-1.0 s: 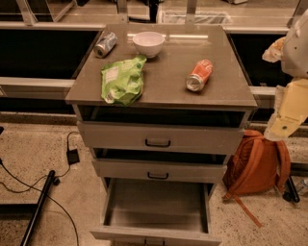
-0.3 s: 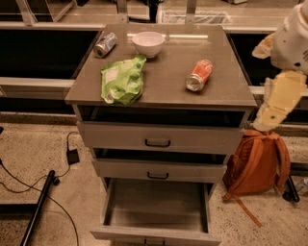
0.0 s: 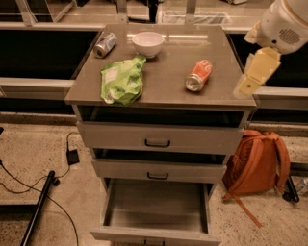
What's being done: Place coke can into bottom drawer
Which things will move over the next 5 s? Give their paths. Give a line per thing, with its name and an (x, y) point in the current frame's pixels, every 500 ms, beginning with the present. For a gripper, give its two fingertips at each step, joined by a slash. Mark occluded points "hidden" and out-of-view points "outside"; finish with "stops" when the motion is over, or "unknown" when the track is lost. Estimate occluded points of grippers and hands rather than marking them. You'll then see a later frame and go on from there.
red coke can: (199, 75) (199, 75) (199, 75) (198, 75) (193, 73) (187, 69) (193, 66) (204, 81) (209, 98) (207, 105) (204, 133)
robot gripper: (239, 95)/(246, 39) (214, 81)/(227, 40) (192, 86)/(205, 53) (184, 91)/(198, 67) (184, 89)/(197, 73) (183, 88)/(195, 71) (194, 89)/(204, 68) (214, 105)/(217, 77) (225, 120)/(221, 86) (221, 126)/(217, 93) (219, 149)/(211, 123)

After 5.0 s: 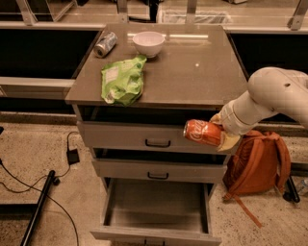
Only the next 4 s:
red coke can: (204, 133) (205, 142) (206, 169) (204, 175) (202, 182) (199, 191) (191, 205) (183, 214) (176, 213)
robot gripper: (219, 149)/(211, 123) (220, 158)/(212, 132) (221, 182)/(211, 159) (218, 188)/(209, 166) (215, 195)/(207, 173) (210, 204)/(202, 183) (201, 218)/(195, 198) (191, 227)/(188, 208) (182, 228)/(182, 208)

